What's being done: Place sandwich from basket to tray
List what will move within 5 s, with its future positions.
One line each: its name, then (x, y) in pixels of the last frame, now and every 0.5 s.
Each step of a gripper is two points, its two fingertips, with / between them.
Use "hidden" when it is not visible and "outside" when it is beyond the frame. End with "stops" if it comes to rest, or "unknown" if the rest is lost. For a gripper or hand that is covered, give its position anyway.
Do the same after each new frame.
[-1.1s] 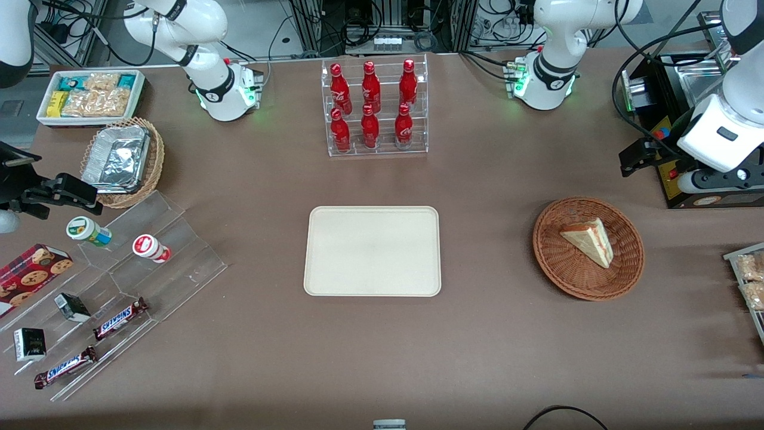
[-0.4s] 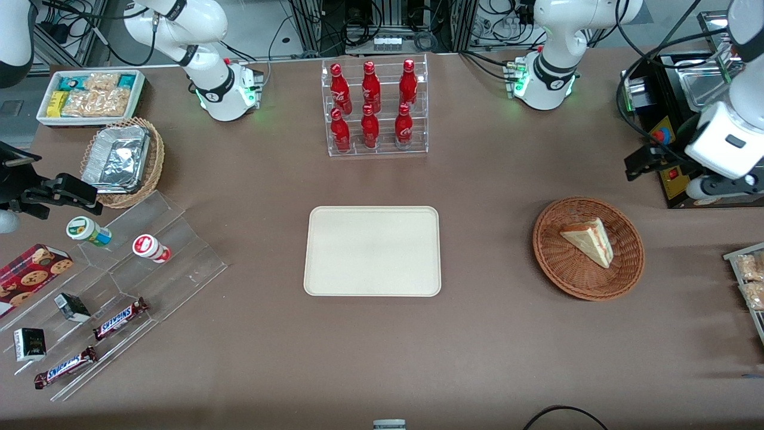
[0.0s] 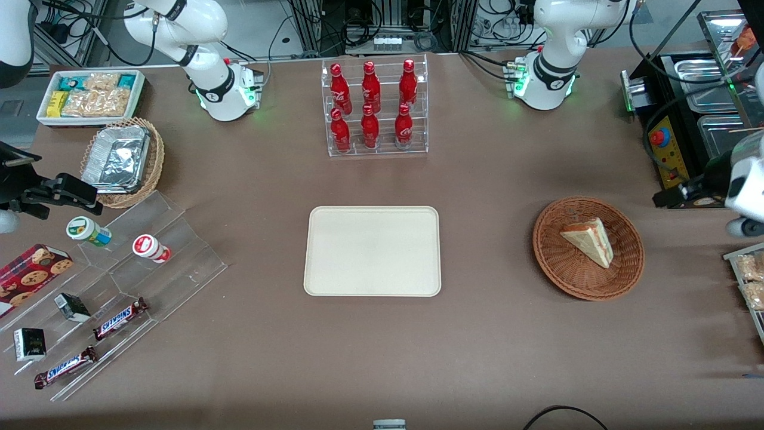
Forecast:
triangular sandwich: (590, 241) (590, 241) (590, 241) (590, 241) (593, 241) (568, 244) (511, 251) (445, 247) (415, 248) (408, 248) (408, 248)
gripper: (658, 201)/(700, 186) (623, 226)/(652, 203) (595, 241)/(614, 216) (585, 243)/(603, 218) (585, 234)/(595, 223) (568, 234)/(579, 227) (503, 233)/(514, 230) (439, 229)/(450, 228) (409, 232)/(419, 232) (406, 236)/(417, 235) (402, 237)/(420, 236)

